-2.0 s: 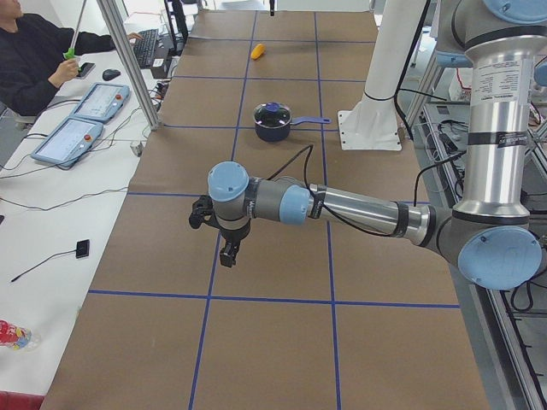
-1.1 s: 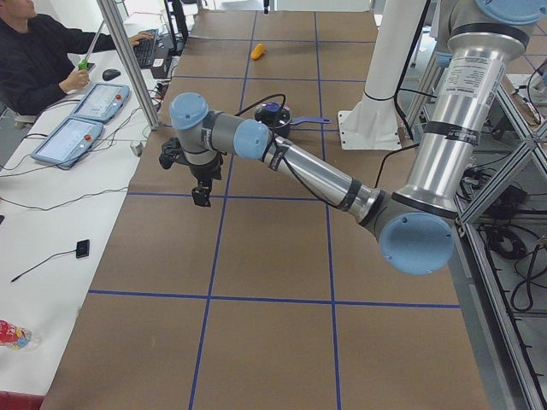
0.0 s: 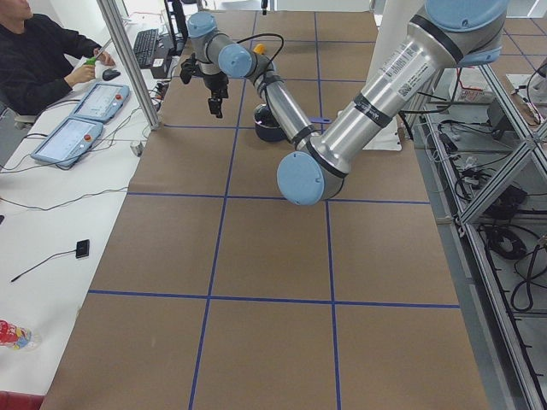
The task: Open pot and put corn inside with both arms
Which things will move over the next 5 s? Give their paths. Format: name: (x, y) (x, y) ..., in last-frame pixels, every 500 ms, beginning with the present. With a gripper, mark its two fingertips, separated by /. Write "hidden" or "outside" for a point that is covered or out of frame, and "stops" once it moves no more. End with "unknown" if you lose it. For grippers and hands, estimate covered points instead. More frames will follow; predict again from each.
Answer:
robot's left gripper: (220, 118)/(226, 100) (234, 103)/(240, 87) (244, 101)/(251, 86) (252, 105)/(260, 91) (259, 106)/(268, 92) stops
robot's right gripper: (265, 15)/(264, 9) (263, 17)/(261, 11) (256, 24)/(252, 17) (254, 31)/(247, 24) (258, 36)/(249, 30) (262, 43)/(252, 38) (266, 51)/(255, 47) stops

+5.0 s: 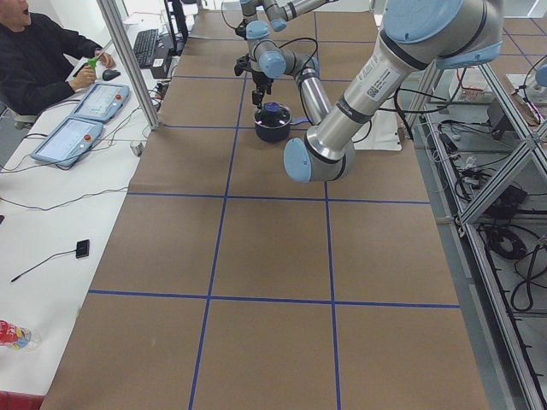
robot's right gripper: (262, 52)/(253, 48) (263, 52)/(254, 48) (263, 52)/(255, 49) (261, 52)/(256, 50) (256, 52)/(251, 50) (251, 52)/(248, 50) (251, 54)/(248, 52) (252, 55)/(250, 53) (253, 60)/(252, 57) (255, 62)/(253, 60) (257, 65)/(255, 63)

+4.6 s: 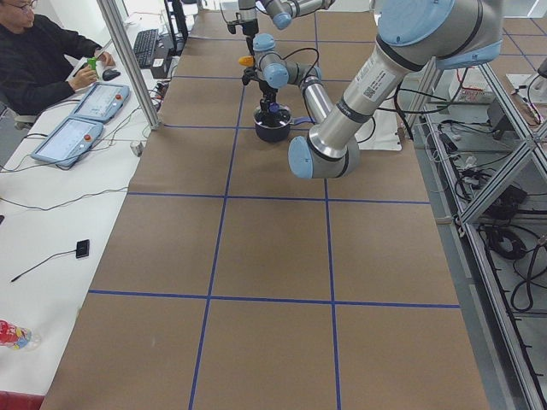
glass lid with blue knob: (272, 114) (272, 113) (272, 113) (266, 114) (256, 118) (242, 137) (237, 159) (240, 182) (242, 203) (242, 207) (242, 210)
yellow corn cob: (250, 61) hidden hidden hidden hidden (277, 94) (276, 100) (275, 112) (273, 122) stops
robot's left gripper: (268, 115)/(273, 104) (269, 114)/(274, 104) (268, 113)/(274, 103) (264, 112)/(269, 102) (251, 117)/(257, 107) (236, 135)/(244, 124) (224, 160)/(234, 150) (228, 184)/(238, 173) (235, 203)/(245, 191) (234, 211)/(244, 199) (235, 212)/(244, 200)
robot's right gripper: (256, 63)/(254, 61) (258, 66)/(256, 64) (260, 71)/(258, 69) (262, 75)/(260, 73) (265, 83)/(263, 80) (271, 93)/(269, 90) (275, 103)/(272, 100) (277, 107)/(273, 103) (278, 106)/(272, 99) stops

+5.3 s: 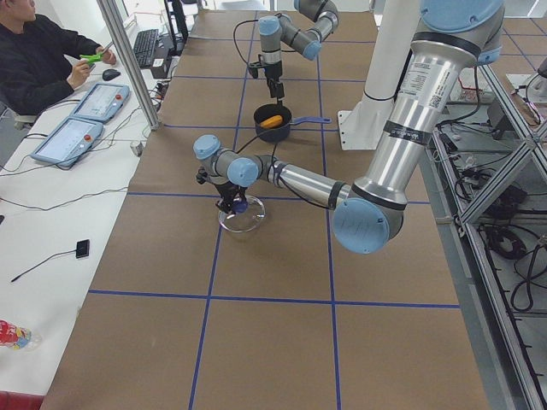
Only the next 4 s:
robot's left gripper: (234, 213)/(244, 200) (232, 213)/(244, 197) (215, 209)/(229, 191) (192, 233)/(206, 210) (198, 261)/(212, 235) (215, 276)/(228, 248) (218, 284)/(229, 255) (224, 291)/(234, 261) (231, 295)/(239, 264)
robot's right gripper: (278, 106)/(272, 99) (279, 106)/(273, 99) (271, 96)/(266, 89) (256, 78)/(254, 70) (248, 55)/(248, 46) (252, 33)/(251, 22) (262, 12)/(263, 2) (271, 13)/(272, 6) (274, 15)/(276, 8)

